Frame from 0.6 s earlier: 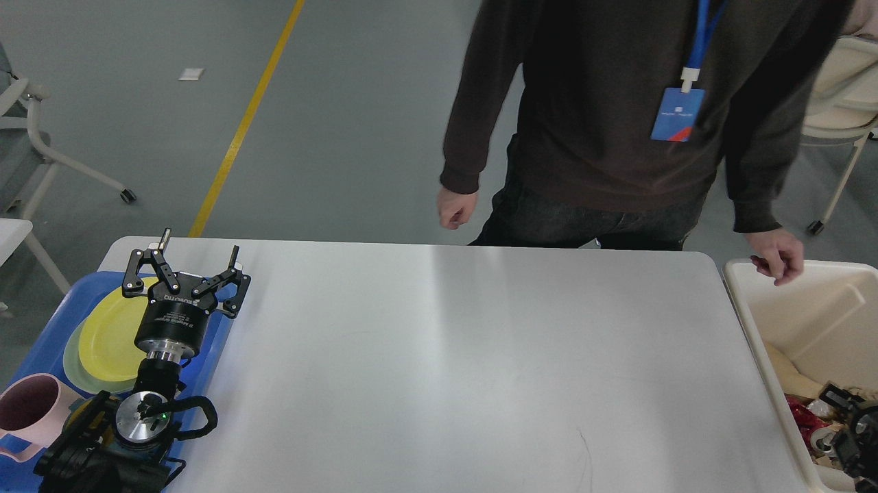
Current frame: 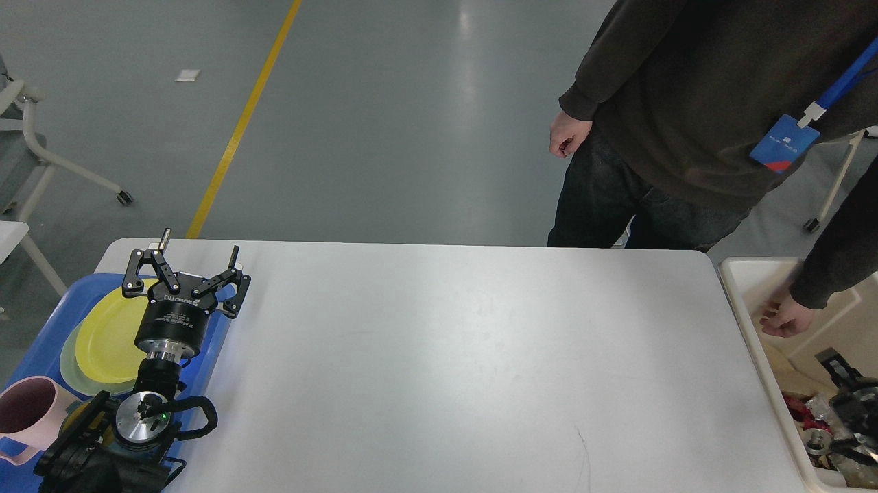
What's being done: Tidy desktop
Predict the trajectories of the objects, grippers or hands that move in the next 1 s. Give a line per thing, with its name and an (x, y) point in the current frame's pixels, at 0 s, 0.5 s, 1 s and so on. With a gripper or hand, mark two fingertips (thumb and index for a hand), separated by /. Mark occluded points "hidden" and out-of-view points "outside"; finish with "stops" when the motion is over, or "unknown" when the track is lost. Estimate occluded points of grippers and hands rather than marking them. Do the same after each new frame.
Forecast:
hand on the left: (565, 152)/(560, 155) (582, 137)/(583, 140) (815, 370)/(828, 387)
hand on the right: (763, 323)/(766, 331) (768, 353)/(776, 365) (770, 364)/(786, 382)
robot's right gripper: (829, 359)/(867, 410) (736, 218)/(702, 262) (709, 223)/(658, 255)

